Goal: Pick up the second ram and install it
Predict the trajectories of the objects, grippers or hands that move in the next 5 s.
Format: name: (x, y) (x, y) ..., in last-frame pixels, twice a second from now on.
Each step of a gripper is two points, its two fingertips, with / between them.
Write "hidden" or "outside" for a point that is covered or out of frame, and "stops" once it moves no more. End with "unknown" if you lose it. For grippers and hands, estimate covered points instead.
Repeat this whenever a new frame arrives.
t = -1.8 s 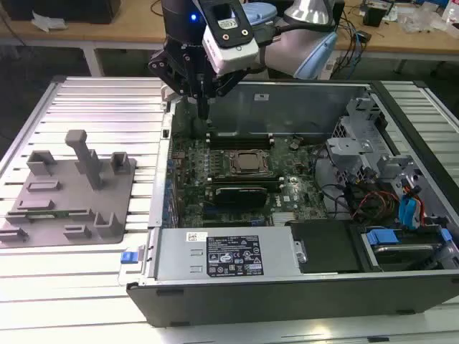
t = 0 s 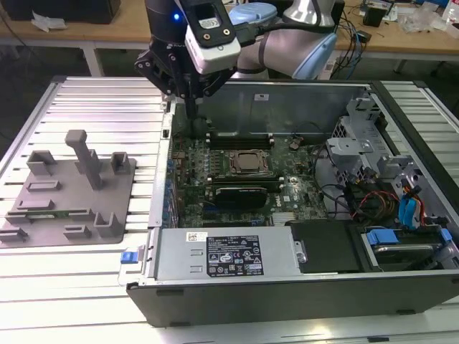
gripper: (191, 129)/(191, 129) (187, 129)/(187, 129) (180, 129)/(180, 129) (171, 130)/(171, 130) (158, 130)/(158, 130) (145, 130)/(145, 130) (130, 134)/(130, 134) (119, 137)/(119, 137) (100, 143)/(100, 143) (90, 147)/(90, 147) (83, 152)/(83, 152)

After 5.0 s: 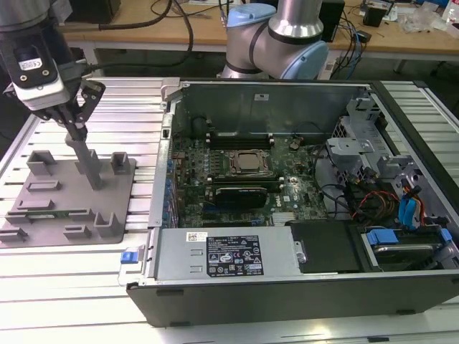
gripper: (83, 152)/(83, 152) (79, 158)/(79, 158) (74, 164)/(74, 164) (72, 165)/(72, 165) (67, 170)/(67, 170) (56, 173)/(56, 173) (51, 180)/(51, 180) (46, 184)/(46, 184) (42, 189)/(42, 189) (40, 193)/(40, 193) (40, 194)/(40, 194)

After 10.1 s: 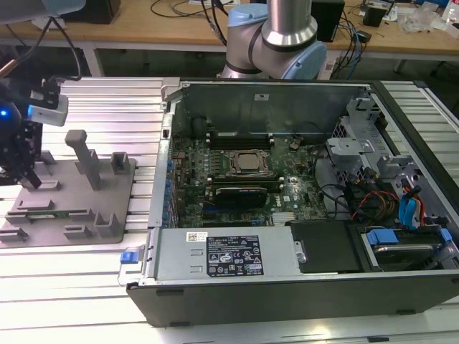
gripper: (37, 199)/(37, 199) (38, 201)/(38, 201) (39, 202)/(39, 202) (41, 205)/(41, 205) (41, 207)/(41, 207) (41, 210)/(41, 210) (42, 213)/(42, 213) (42, 214)/(42, 214) (40, 217)/(40, 217) stops

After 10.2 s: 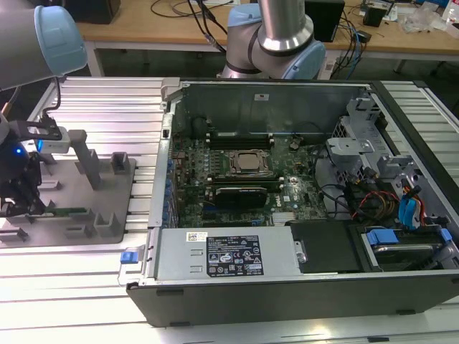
green RAM stick: (48, 213) (44, 208) (40, 201) (30, 188) (24, 181) (18, 173) (13, 166) (9, 159) (4, 153) (2, 143) (0, 131)
gripper: (41, 223)/(41, 223) (38, 219)/(38, 219) (32, 213)/(32, 213) (22, 200)/(22, 200) (16, 192)/(16, 192) (10, 185)/(10, 185) (6, 179)/(6, 179) outside outside outside outside

